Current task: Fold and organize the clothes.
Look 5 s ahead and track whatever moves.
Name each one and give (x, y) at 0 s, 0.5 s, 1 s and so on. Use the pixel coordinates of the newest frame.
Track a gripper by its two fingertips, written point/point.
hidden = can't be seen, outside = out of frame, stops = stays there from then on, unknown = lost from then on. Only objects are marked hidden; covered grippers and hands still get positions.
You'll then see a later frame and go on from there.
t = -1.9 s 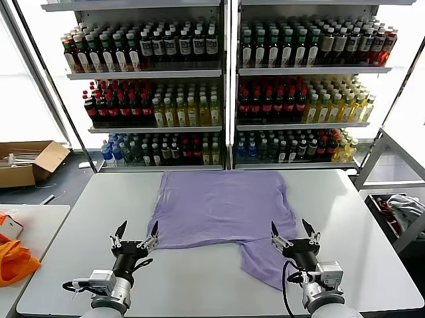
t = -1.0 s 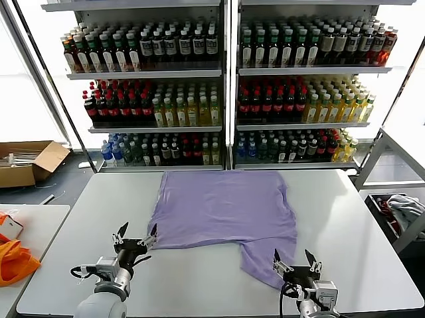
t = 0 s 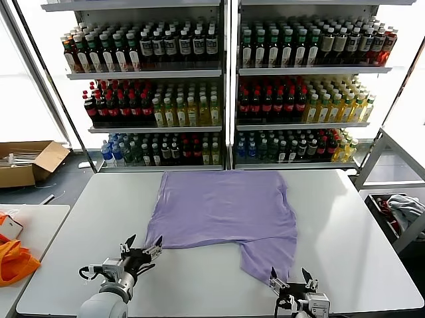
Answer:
purple T-shirt: (228, 213) (228, 213) (228, 213) (227, 213) (227, 211) (225, 206) (222, 199) stops
robot's left gripper: (137, 235)/(162, 236) (140, 240)/(165, 241) (148, 244)/(165, 246) (157, 246)/(160, 246) (158, 233)/(159, 233) (157, 215)/(158, 215) (157, 201)/(158, 201) (162, 196)/(164, 196) (160, 198)/(164, 198) (148, 199)/(166, 199) (143, 201)/(167, 201)
robot's right gripper: (299, 273)/(270, 271) (296, 276)/(267, 275) (289, 280)/(273, 279) (280, 275)/(278, 275) (279, 255)/(277, 255) (278, 224)/(276, 224) (276, 206)/(274, 206) (275, 200)/(273, 200) (275, 200)/(270, 200) (284, 196)/(265, 193) (300, 211)/(274, 207)

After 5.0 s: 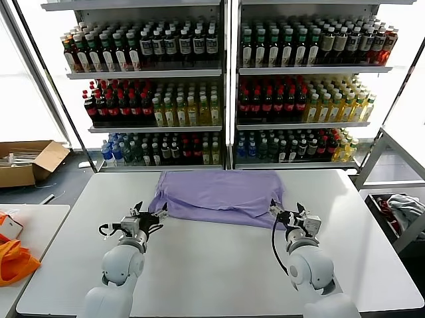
purple T-shirt: (221, 197) (221, 197) (221, 197) (222, 198) (223, 199) (221, 201) (220, 208) (222, 227) (224, 237) (224, 241) (224, 241)
robot's left gripper: (143, 201)/(167, 201) (141, 201)/(165, 202) (141, 203)/(164, 204) (148, 207)/(162, 208) (160, 213)/(161, 213) (155, 216)/(156, 216) (147, 226)/(149, 226) (145, 252)/(146, 252) (146, 264)/(148, 265) (133, 249)/(151, 250) (109, 215)/(142, 216)
robot's right gripper: (300, 211)/(274, 207) (300, 222)/(275, 218) (296, 225)/(273, 222) (288, 228)/(280, 227) (283, 231)/(282, 231) (285, 227)/(283, 227) (293, 237)/(290, 237) (299, 263)/(297, 263) (301, 275)/(295, 275) (327, 260)/(302, 258) (339, 222)/(307, 218)

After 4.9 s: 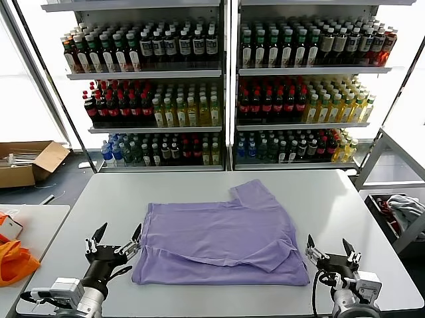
robot's left gripper: (108, 220)/(141, 221) (124, 196)/(154, 201) (130, 192)/(157, 197) (140, 197)/(164, 201) (142, 195)/(164, 199) (142, 197)/(163, 201) (141, 198)/(162, 202) (144, 201)/(166, 204) (148, 205)/(166, 208) (158, 209)/(163, 210) (159, 207)/(160, 207)
robot's right gripper: (342, 231)/(309, 227) (315, 184)/(287, 184) (294, 169)/(269, 174) (287, 172)/(265, 175) (276, 176)/(255, 179) (270, 181)/(249, 184) (268, 184)/(248, 186) (268, 187)/(248, 190) (267, 193)/(249, 195) (263, 198)/(257, 199) (264, 195)/(263, 195)

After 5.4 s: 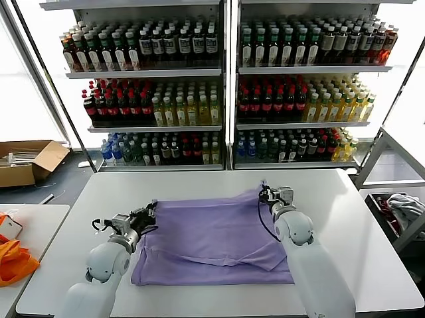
purple T-shirt: (224, 241) (224, 242) (223, 252) (223, 255) (224, 257) (224, 257) (224, 257) (224, 257) (215, 256) (170, 249) (135, 244)
robot's left gripper: (156, 201)/(157, 201) (151, 207)/(153, 207) (154, 227)/(155, 227) (155, 239)/(156, 239) (152, 236)/(157, 237) (140, 228)/(161, 233) (135, 234)/(162, 236) (138, 246)/(162, 246) (149, 249)/(157, 249) (129, 238)/(131, 238) (51, 207)/(53, 207)
robot's right gripper: (265, 184)/(263, 184) (273, 192)/(271, 192) (283, 219)/(281, 219) (286, 230)/(284, 230) (287, 236)/(283, 236) (305, 227)/(286, 227) (315, 213)/(286, 214) (314, 209)/(285, 210) (315, 208)/(286, 209) (316, 205)/(287, 206) (313, 201)/(284, 202)

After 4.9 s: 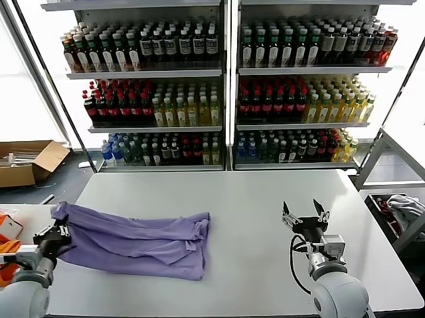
purple T-shirt: (135, 244) (138, 244) (141, 243) (142, 243) (142, 244) (142, 244) (142, 244) (142, 244) (141, 243) (139, 243) (107, 233)
robot's left gripper: (63, 213)/(66, 213) (57, 200)/(59, 201) (132, 215)/(134, 215) (163, 225)/(166, 225) (175, 221)/(192, 222) (126, 215)/(152, 213) (104, 223)/(131, 222) (103, 233)/(128, 230) (110, 236)/(127, 234) (116, 234)/(118, 234) (69, 213)/(71, 212)
robot's right gripper: (313, 202)/(284, 203) (318, 201)/(288, 202) (316, 204)/(285, 205) (317, 207)/(285, 208) (315, 208)/(283, 209) (308, 206)/(277, 208) stops

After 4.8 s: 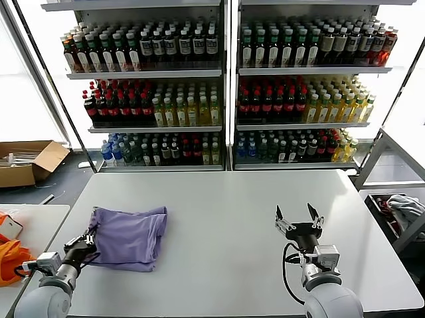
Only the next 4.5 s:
purple T-shirt: (124, 240) (81, 223) (150, 222) (192, 222) (213, 224) (215, 225) (216, 225) (220, 224) (238, 221) (238, 221)
robot's left gripper: (96, 225)/(97, 224) (60, 199)/(63, 199) (170, 206)/(171, 207) (225, 209)/(227, 210) (235, 201)/(250, 202) (190, 199)/(215, 202) (166, 203)/(192, 205) (155, 202)/(181, 203) (155, 204)/(181, 205) (159, 208)/(185, 209)
robot's right gripper: (308, 206)/(278, 208) (309, 210)/(280, 211) (316, 223)/(285, 223) (313, 229)/(284, 229) (305, 231)/(277, 230) (272, 227)/(254, 222) (248, 230)/(243, 228) (253, 225)/(252, 224) (273, 216)/(268, 215) (279, 221)/(260, 223)

